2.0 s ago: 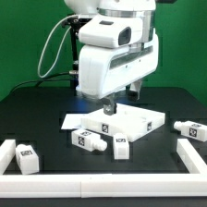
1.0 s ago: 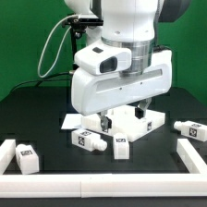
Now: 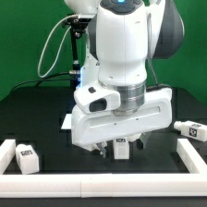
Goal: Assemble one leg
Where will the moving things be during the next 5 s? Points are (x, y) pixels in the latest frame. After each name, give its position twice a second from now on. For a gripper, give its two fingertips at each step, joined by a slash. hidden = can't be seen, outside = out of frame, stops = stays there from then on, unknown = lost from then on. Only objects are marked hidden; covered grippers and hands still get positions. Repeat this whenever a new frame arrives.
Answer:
white table leg with tags: (121, 146) (120, 140) (108, 112) (64, 103) (52, 118) (40, 134) stops
gripper: (108, 156)/(137, 149) (117, 152)/(131, 149) (94, 116)/(108, 111) (60, 109)/(73, 105) (44, 126)/(58, 123) (34, 141)/(47, 138) (33, 133)/(59, 127) (68, 104)/(94, 99) (78, 108)/(102, 104) (95, 134)/(116, 128) (100, 134)/(113, 130)

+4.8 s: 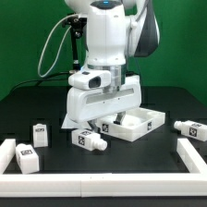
white square tabletop: (124, 121) (127, 125) (137, 97) (143, 103) (141, 126) (145, 137) (148, 149) (149, 154) stops
white table leg with tags: (89, 140) (89, 140) (89, 140) (89, 140) (89, 140) (86, 140) (84, 139) stops
gripper: (98, 134)/(115, 129) (105, 132)/(107, 131) (104, 102)/(106, 101) (104, 107)/(106, 107) (97, 127)/(100, 126) (100, 140)/(103, 140) (102, 160)/(105, 160) (103, 161)/(106, 161) (97, 160)/(112, 162) (74, 130)/(108, 132) (73, 120)/(106, 122)

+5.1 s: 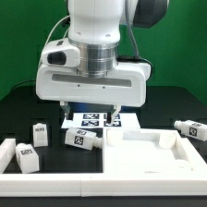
white table leg with tags: (83, 139) (83, 139) (83, 139) (82, 139) (80, 138) (78, 138) stops
gripper: (73, 120)/(106, 122) (63, 120)/(92, 116) (69, 130)/(93, 123) (64, 144)/(87, 136) (71, 142)/(80, 138) (68, 139)/(78, 136) (65, 133)/(79, 130) (42, 116)/(70, 111) (35, 116)/(63, 111) (20, 115)/(50, 111) (29, 123)/(59, 119)

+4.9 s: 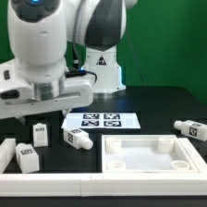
white table leg with tags: (40, 136) (40, 136) (40, 136) (40, 136) (38, 135) (42, 123) (47, 110) (68, 106) (100, 109) (133, 111) (152, 117)
white table leg with tags: (78, 138) (78, 138) (78, 138) (78, 138) (78, 132) stops
gripper: (27, 122)/(57, 117) (31, 127)/(61, 123) (22, 127)/(52, 126) (21, 130)/(51, 130) (22, 134)/(48, 135) (30, 130)/(43, 130) (41, 102)/(55, 102) (66, 98)/(80, 98) (99, 92)/(114, 92) (118, 101)/(134, 101) (152, 100)/(169, 99)

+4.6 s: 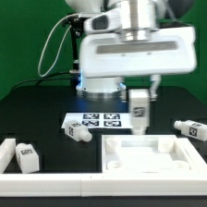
white table leg with tags: (139, 111) (155, 118) (171, 126) (184, 132) (185, 136) (185, 139) (182, 141) (183, 146) (183, 146) (184, 146) (185, 146)
gripper: (133, 101)/(149, 101) (152, 101)/(169, 99) (177, 119)/(194, 117) (175, 120)/(192, 120) (179, 128)/(195, 127) (177, 128)/(194, 128) (174, 129)/(190, 129) (174, 134)/(190, 134) (174, 135)/(190, 135) (164, 122)/(202, 121) (167, 127)/(205, 126)

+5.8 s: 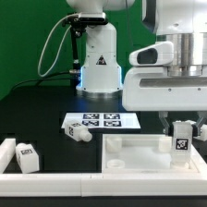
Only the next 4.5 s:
gripper: (171, 136)/(195, 136) (175, 136)/(192, 138) (174, 136)/(183, 140) (174, 133)/(196, 138) (168, 132)/outside (173, 135)/(202, 136) (178, 135)/(194, 138) (174, 135)/(180, 140) (171, 132)/(187, 141) (169, 131)/(202, 139)

